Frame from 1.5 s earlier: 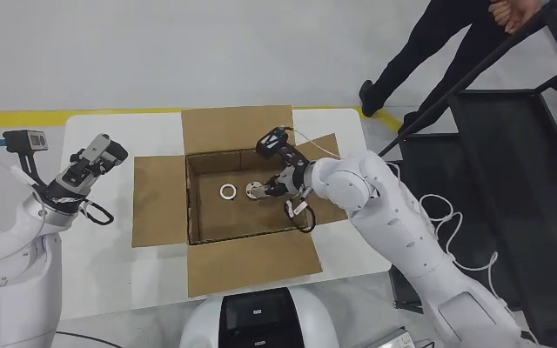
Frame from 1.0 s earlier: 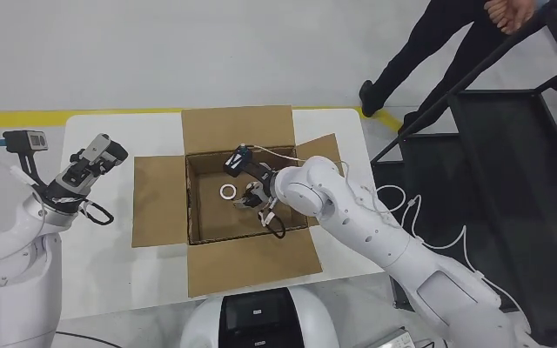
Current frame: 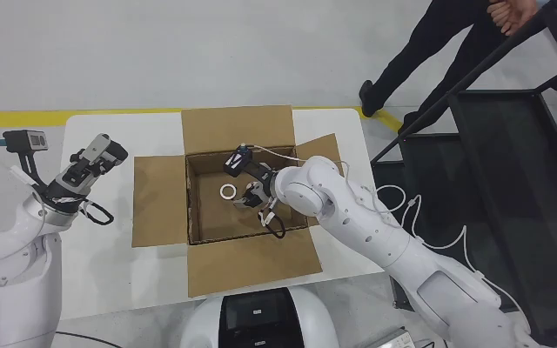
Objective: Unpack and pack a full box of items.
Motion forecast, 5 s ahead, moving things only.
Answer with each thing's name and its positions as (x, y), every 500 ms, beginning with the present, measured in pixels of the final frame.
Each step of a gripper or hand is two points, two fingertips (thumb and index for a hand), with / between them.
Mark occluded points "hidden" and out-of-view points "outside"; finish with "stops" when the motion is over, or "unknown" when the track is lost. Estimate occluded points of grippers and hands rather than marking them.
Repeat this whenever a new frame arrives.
round metal flange with holes: (254, 190) (254, 190) (254, 190) (254, 190) (253, 190) (248, 191) (262, 183) (316, 167) (355, 174) (357, 192) (357, 192)
robot's right gripper: (233, 208)/(264, 170) (237, 206)/(266, 169) (237, 213)/(263, 178) (236, 208)/(264, 176) (239, 204)/(261, 180) (240, 196)/(251, 182) (248, 190)/(259, 173) (305, 167)/(321, 152) (347, 180)/(364, 172) (345, 193)/(361, 187) (345, 193)/(361, 187)

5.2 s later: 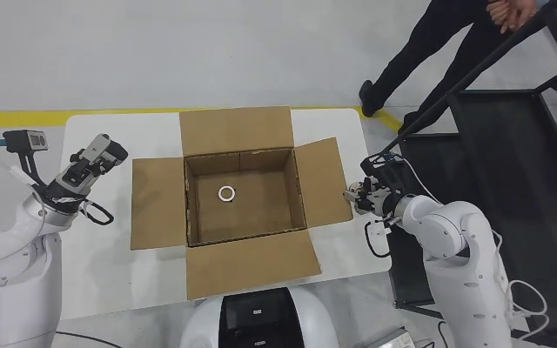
round metal flange with holes: (357, 192) (367, 194) (378, 196) (376, 209) (370, 224) (368, 229) (368, 228) (368, 228) (368, 228) (368, 228) hidden
robot's right gripper: (345, 193)/(361, 187) (345, 193)/(361, 187) (361, 194)/(378, 187) (361, 222)/(376, 217) (356, 228)/(371, 225) (358, 229)/(373, 228) (352, 228)/(385, 224) (363, 220)/(401, 211) (363, 195)/(400, 182) (363, 195)/(400, 182) (309, 190)/(339, 159)

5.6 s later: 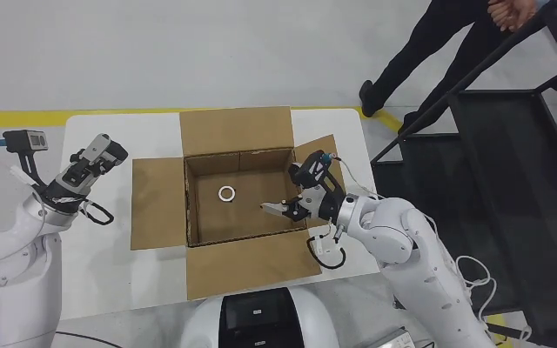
hand on the left: (491, 2)/(488, 10) (492, 1)/(489, 9) (492, 2)/(490, 9) (493, 4)/(490, 13) (492, 8)/(491, 17) (486, 10)/(484, 19) (480, 10)/(478, 19) (477, 10)/(475, 18) (480, 9)/(478, 18) (482, 5)/(482, 13) (484, 1)/(483, 10)
hand on the right: (508, 15)/(501, 30) (509, 14)/(502, 29) (510, 14)/(504, 29) (512, 16)/(506, 31) (513, 18)/(506, 35) (507, 19)/(499, 36) (501, 20)/(495, 38) (498, 22)/(497, 41) (500, 21)/(498, 38) (502, 17)/(500, 34) (502, 13)/(500, 30)
robot's right gripper: (261, 210)/(292, 169) (252, 213)/(283, 170) (206, 226)/(232, 180) (203, 224)/(228, 179) (203, 226)/(229, 182) (205, 207)/(235, 171) (207, 200)/(227, 177) (220, 194)/(233, 181) (225, 194)/(236, 183) (227, 192)/(232, 187) (221, 183)/(222, 182)

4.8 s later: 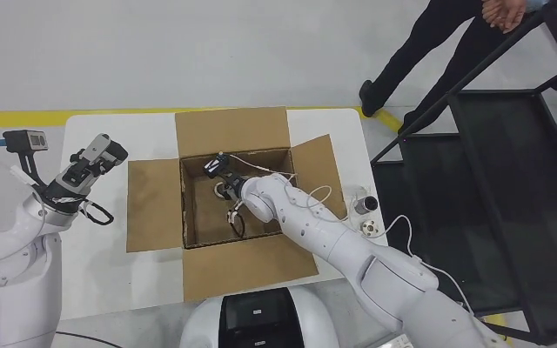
silver metal ring: (222, 190) (218, 187) (232, 179) (252, 169) (269, 168) (345, 168) (374, 193) (370, 212) (366, 228) (363, 233) (361, 237)
robot's right gripper: (225, 185)/(225, 185) (217, 180)/(218, 179) (240, 170)/(241, 169) (256, 163)/(257, 162) (261, 161)/(262, 160) (363, 161)/(364, 160) (379, 186)/(380, 185) (381, 187)/(382, 187) (364, 221)/(364, 221) (352, 230)/(353, 229) (366, 227)/(367, 227)

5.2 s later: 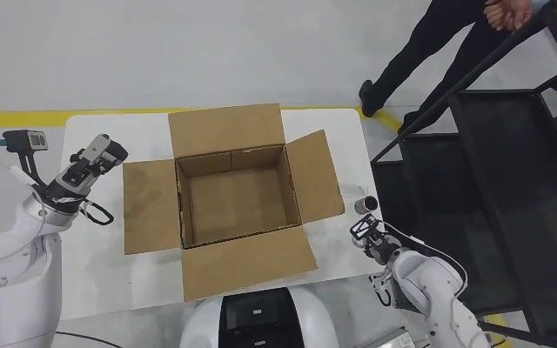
silver metal ring: (359, 239) (349, 243) stops
hand on the left: (486, 3)/(484, 10) (486, 3)/(484, 10) (486, 3)/(484, 10) (486, 3)/(484, 10) (489, 3)/(487, 10) (503, 7)/(501, 16) (514, 18)/(513, 27) (498, 10)/(498, 20) (482, 3)/(479, 11) (458, 1)/(454, 6) (459, 3)/(455, 10)
hand on the right: (507, 15)/(506, 30) (507, 16)/(506, 32) (507, 16)/(506, 33) (507, 17)/(504, 35) (509, 19)/(503, 37) (522, 25)/(519, 43) (533, 32)/(532, 47) (519, 29)/(517, 47) (497, 19)/(491, 37) (470, 8)/(461, 17) (473, 10)/(465, 21)
robot's right gripper: (363, 234)/(364, 233) (351, 236)/(352, 235) (339, 246)/(365, 226) (349, 247)/(368, 229) (346, 253)/(379, 221) (346, 253)/(379, 221) (346, 253)/(379, 221) (346, 253)/(379, 221) (342, 255)/(373, 222) (343, 252)/(367, 227) (345, 248)/(358, 235)

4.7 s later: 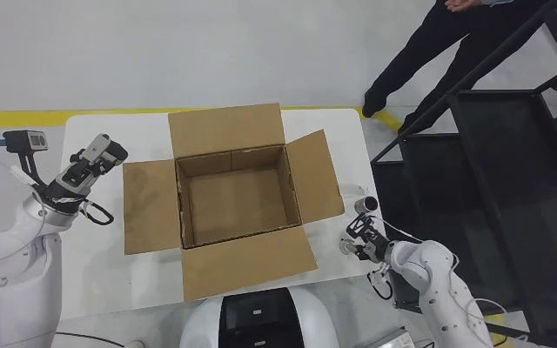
silver metal ring: (346, 245) (347, 245) (348, 244) (353, 238) (357, 225) (356, 218) (342, 210) (307, 210) (272, 211) (266, 211) (267, 210)
hand on the left: (449, 1)/(446, 4) (463, 4)/(460, 12) (478, 8)/(475, 20) (491, 6)/(488, 15) (487, 2)/(486, 9) (485, 1)/(483, 7) (484, 7)/(480, 16) stops
hand on the right: (461, 4)/(451, 10) (479, 13)/(472, 26) (497, 22)/(493, 42) (509, 21)/(502, 39) (505, 14)/(501, 31) (503, 13)/(500, 30) (502, 20)/(499, 38) stops
robot's right gripper: (345, 249)/(361, 233) (343, 247)/(357, 235) (349, 242)/(350, 241) (351, 235)/(351, 234) (357, 220)/(357, 219) (355, 212)/(356, 212) (341, 204)/(341, 204) (290, 202)/(290, 201) (275, 213)/(300, 181) (342, 203)/(375, 163) (365, 229)/(401, 204)

